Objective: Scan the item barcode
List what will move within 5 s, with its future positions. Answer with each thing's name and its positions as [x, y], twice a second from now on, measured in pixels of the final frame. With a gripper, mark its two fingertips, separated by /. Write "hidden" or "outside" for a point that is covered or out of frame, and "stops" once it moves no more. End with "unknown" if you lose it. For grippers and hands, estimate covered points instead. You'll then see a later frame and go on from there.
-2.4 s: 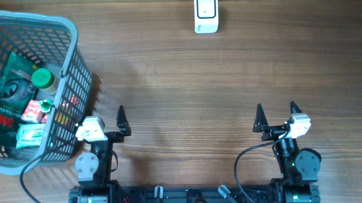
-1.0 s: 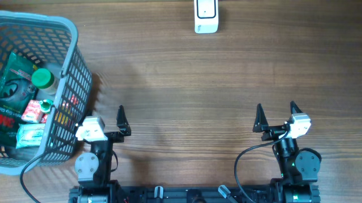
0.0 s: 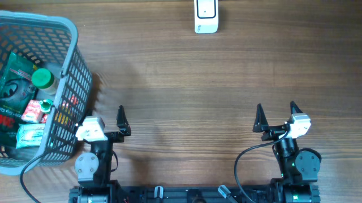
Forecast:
robot's left gripper: [91, 109]/[121, 107] [91, 109]/[121, 107] [102, 100]/[132, 107] [94, 93]/[127, 104] [85, 46]/[119, 52] [100, 57]/[128, 55] [36, 39]/[68, 17] [8, 100]/[23, 66] [31, 119]/[47, 89] [35, 122]/[51, 94] [44, 125]/[59, 98]

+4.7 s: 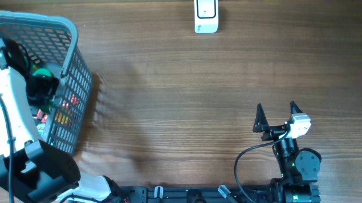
red sauce bottle with yellow label and green cap: [58, 114] [58, 116] [57, 114] [32, 65] [121, 52] [184, 75] [205, 79] [207, 85] [204, 91] stops
robot's left gripper: [39, 122]/[54, 95] [44, 124]/[58, 97] [46, 114]/[53, 101] [6, 71]/[10, 51] [106, 57]/[117, 43] [178, 71]/[194, 68] [203, 70]/[214, 75] [203, 82]/[212, 88] [197, 69]/[221, 85] [66, 33]/[107, 16] outside/[10, 57]

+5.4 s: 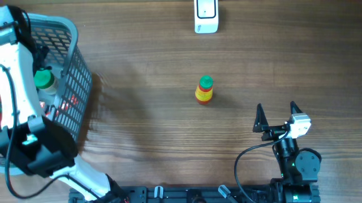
jar with green lid: [46, 82] [48, 82] [49, 82] hidden [118, 51] [162, 80] [168, 92] [171, 98] stops
robot's left gripper: [21, 86]/[35, 60] [37, 88]/[50, 66] [44, 88]/[53, 74] outside/[5, 40] [115, 61]/[136, 52] [150, 76]/[170, 77] [164, 92]/[180, 95] [153, 68]/[183, 74] [28, 65]/[62, 37] outside/[4, 93] [37, 147]/[41, 120]

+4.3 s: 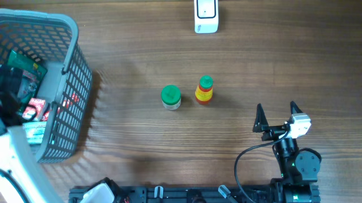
light teal wipes pack: [34, 133] [34, 133] hidden hidden [8, 59] [100, 48] [168, 88] [189, 117] [186, 123] stops
robot's left gripper: outside/[2, 75] [24, 142]/[28, 113] [45, 150]/[48, 123] [48, 144]/[49, 133] [5, 84]/[3, 68] [95, 53]/[106, 46] [176, 106]/[190, 107] [183, 119]/[195, 122] [174, 119]/[198, 125] [113, 66]/[149, 56] outside/[11, 56]

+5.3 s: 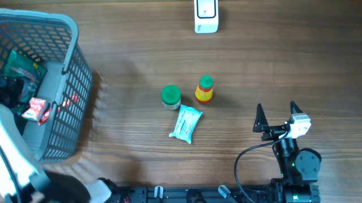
small red and white packet: [34, 109] [34, 109] [36, 110] [37, 110] [50, 79] [78, 47] [186, 61] [220, 92] hidden [226, 118] [226, 118]
robot's left gripper: [9, 108]/[15, 86] [30, 116]/[35, 100] [35, 121]/[40, 105] [40, 115]/[40, 115] [8, 90]/[8, 89] [80, 55]/[80, 55] [187, 63]/[187, 63] [208, 105]/[208, 105] [218, 114]/[218, 114] [219, 111]/[221, 110] [216, 118]/[216, 118]

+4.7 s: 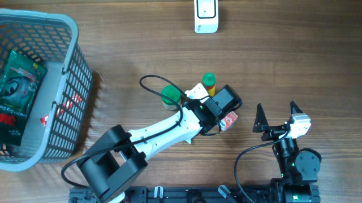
long red stick sachet: [61, 110] hidden hidden hidden hidden [53, 105] [34, 93] [14, 81] [30, 66] [100, 71] [170, 86]
robot's left gripper: [218, 110]/[219, 110] [205, 125]/[207, 124] [134, 75]/[146, 61] outside [27, 105]/[22, 83] [55, 124]/[50, 103] [62, 106]/[61, 106] [21, 81]/[21, 81] [19, 68]/[19, 68] [146, 57]/[146, 57] [195, 84]/[196, 84]

